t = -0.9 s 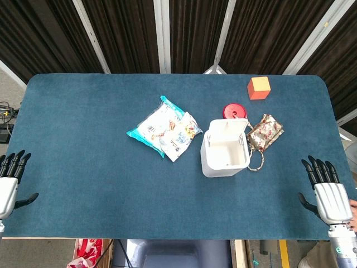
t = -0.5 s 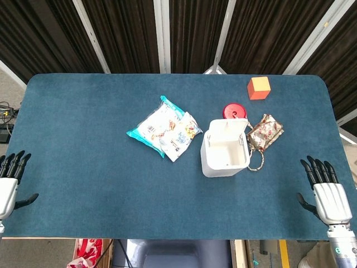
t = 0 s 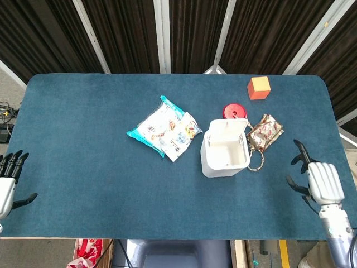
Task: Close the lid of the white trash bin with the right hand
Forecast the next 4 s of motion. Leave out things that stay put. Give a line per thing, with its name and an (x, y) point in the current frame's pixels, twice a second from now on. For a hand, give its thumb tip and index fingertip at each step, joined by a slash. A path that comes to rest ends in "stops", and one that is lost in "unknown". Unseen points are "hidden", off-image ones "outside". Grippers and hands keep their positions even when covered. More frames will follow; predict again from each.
white trash bin lid: (228, 130) (228, 130) (228, 130) (228, 131) (228, 137) (227, 145) (227, 148) stops
right robot hand: (288, 177)/(295, 140) (277, 141)/(278, 108) (254, 137)/(255, 104) (247, 137)/(242, 117) (245, 147)/(237, 134) (244, 160)/(234, 150) (242, 170)/(232, 158) (239, 172)/(229, 160) (241, 169)/(232, 151)

